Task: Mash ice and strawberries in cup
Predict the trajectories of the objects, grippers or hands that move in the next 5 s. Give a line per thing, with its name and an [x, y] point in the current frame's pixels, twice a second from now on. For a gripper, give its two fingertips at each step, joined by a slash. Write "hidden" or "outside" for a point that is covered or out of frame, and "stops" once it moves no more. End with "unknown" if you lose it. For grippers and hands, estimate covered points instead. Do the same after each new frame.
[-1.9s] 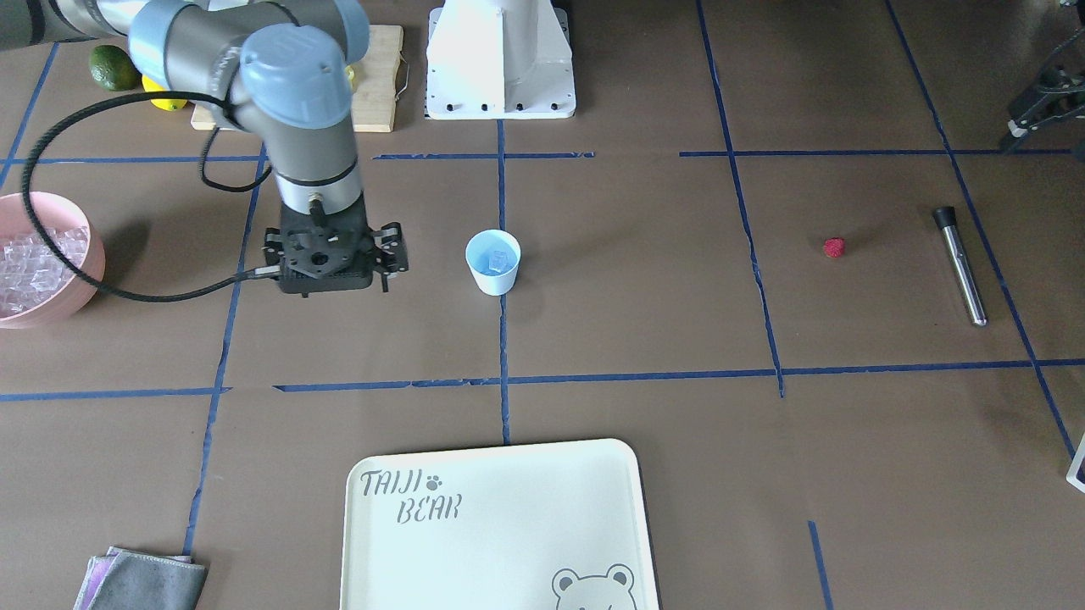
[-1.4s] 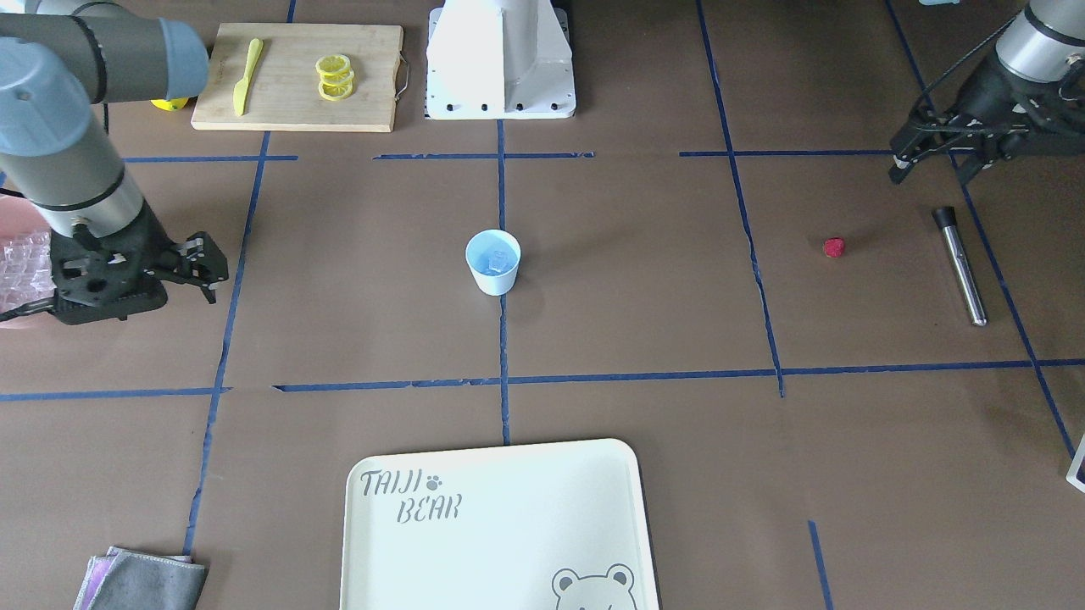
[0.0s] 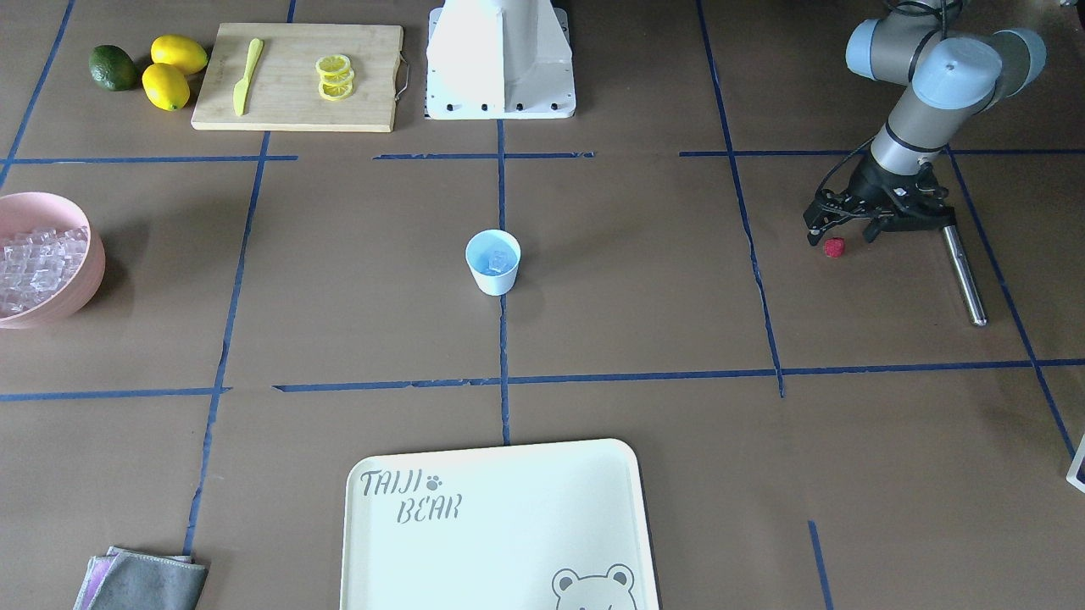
red strawberry: [834, 247] [834, 247] [834, 247] [835, 247] [836, 247] [822, 241] [784, 231] [678, 234] [596, 236] [538, 238] [496, 239]
robot's left gripper: [863, 241]/[812, 244] [855, 245]/[805, 247] [854, 248]/[805, 251] [855, 249]/[810, 252] [845, 253]/[818, 255] [835, 247]/[817, 248] [789, 238]/[770, 240] [691, 238]/[670, 241] [574, 242]/[553, 244] [508, 238]/[487, 241] [504, 242]/[484, 245]

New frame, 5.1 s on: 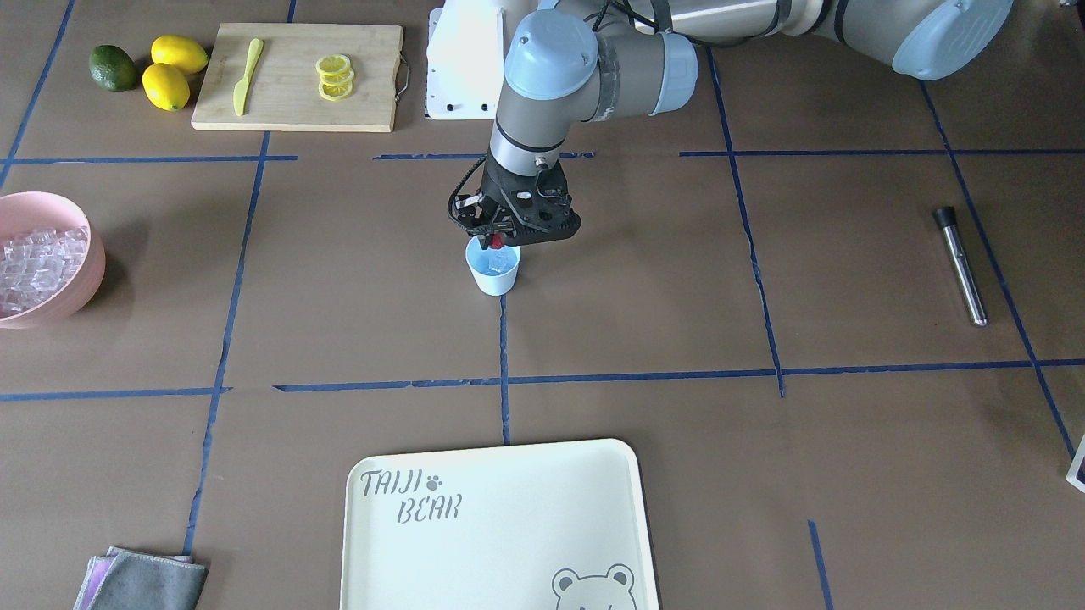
red strawberry: [495, 239] [494, 261] stops
robot's left gripper: [504, 242]/[483, 245] [514, 238]/[465, 243] [539, 248]/[477, 255] [640, 282]/[578, 288] [836, 285]/[774, 284] [968, 254]/[906, 248] [999, 260]/[943, 257] [1008, 292]/[955, 293] [1010, 297]/[958, 297] [997, 296]/[946, 296] [991, 295]/[940, 294]

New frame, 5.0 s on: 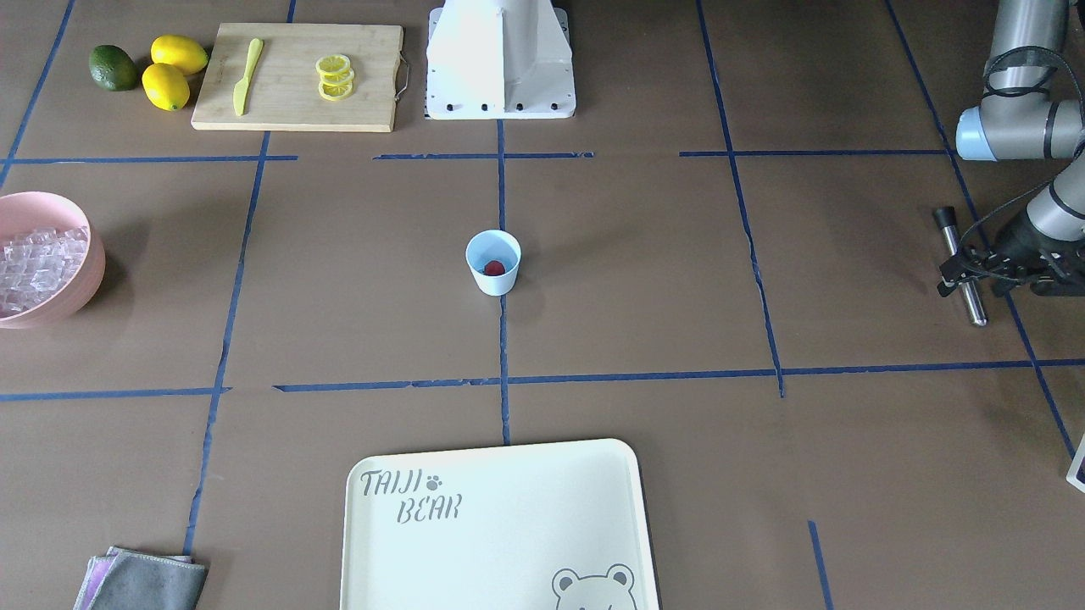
steel muddler with black tip: [960, 264] [960, 264] [960, 264] [937, 252] [908, 236] [831, 208] [743, 178] [669, 160] [619, 169] [572, 178] [546, 193]
robot's left gripper: [991, 295]/[940, 294] [989, 295]/[942, 294] [971, 297]/[953, 297] [959, 293]/[942, 292] [919, 273]/[898, 267] [861, 244]/[835, 235] [746, 203]/[721, 191] [671, 165]/[648, 154] [610, 175]/[587, 165] [577, 183]/[556, 170] [541, 182]/[520, 168]

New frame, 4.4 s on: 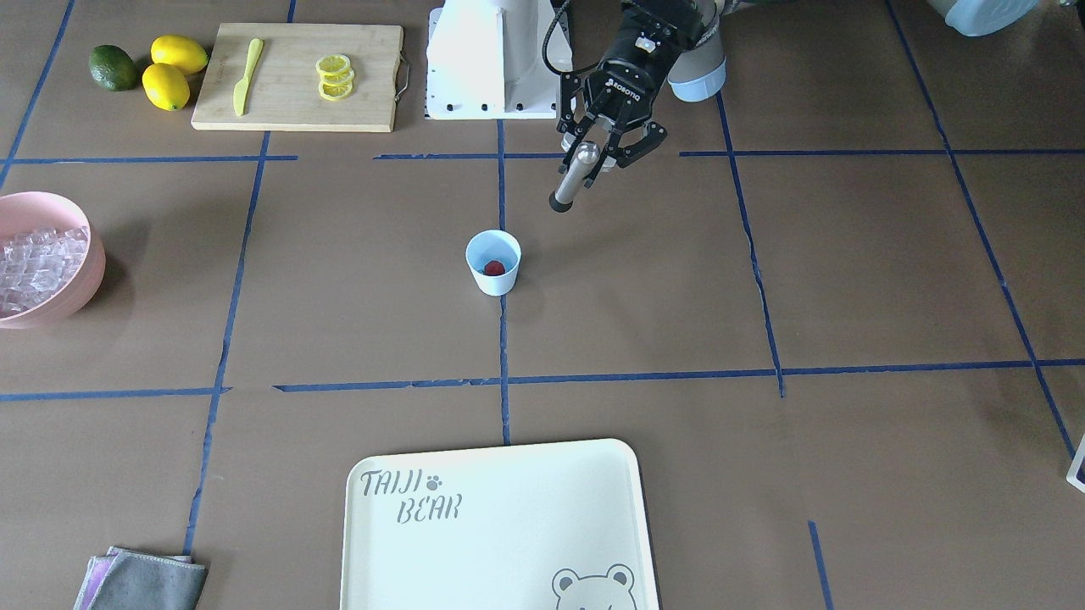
steel muddler with black tip: [575, 176] [549, 191] [524, 207] [503, 222] [503, 236] [502, 251] [502, 246] [502, 242] [509, 186] [571, 182] [660, 212]
robot's left gripper: [581, 183]/[560, 171] [544, 180]/[523, 166] [515, 205]/[494, 192] [507, 229]/[487, 217] [505, 246]/[486, 234] [506, 259]/[487, 247] [504, 261]/[485, 249] [504, 249]/[484, 236] [513, 198]/[492, 182] [563, 175]/[540, 156] [659, 241]/[642, 224]

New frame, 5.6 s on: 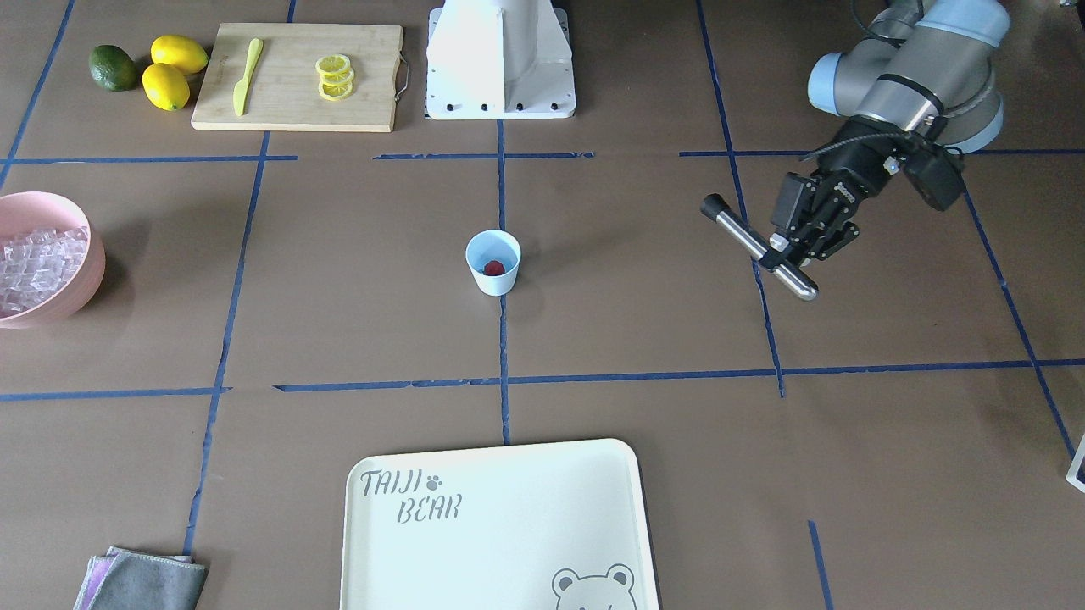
steel muddler with black tip: [759, 246] [863, 240] [922, 238] [975, 237] [978, 241] [978, 246] [967, 249] [955, 252] stops
robot's left gripper: [775, 279]/[764, 271] [880, 275]/[870, 274] [946, 275]/[932, 275] [989, 271]/[972, 271] [995, 276]/[978, 277] [991, 277]/[974, 278] [975, 276]/[958, 276] [970, 278]/[953, 278] [988, 276]/[944, 274] [997, 272]/[944, 267] [1083, 254]/[1027, 245]

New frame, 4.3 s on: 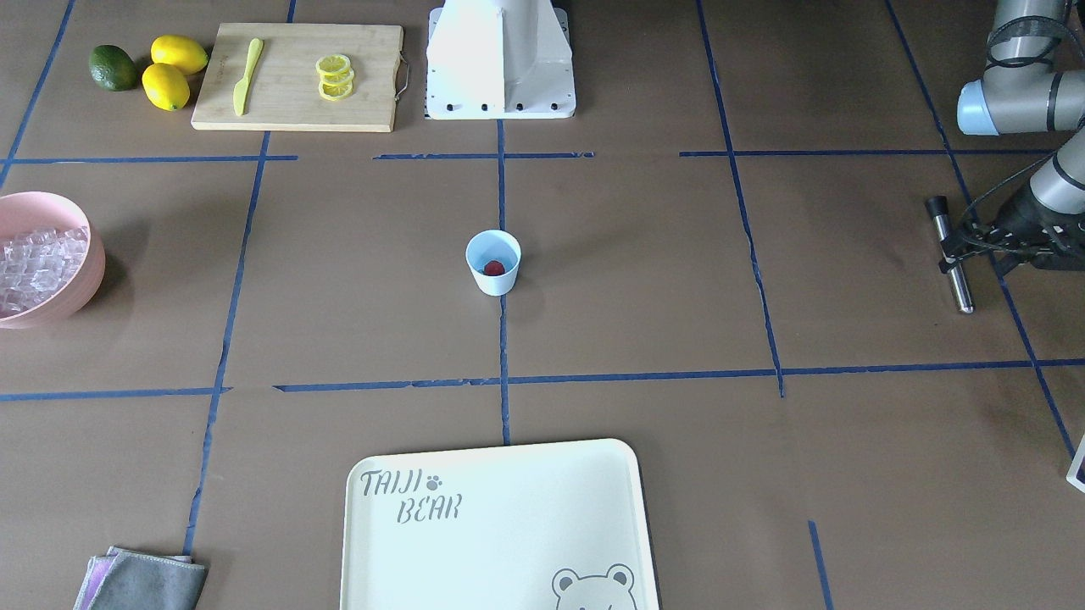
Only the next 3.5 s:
robot's left gripper: [994, 273]/[942, 271] [1040, 264]/[985, 256] outside outside stops

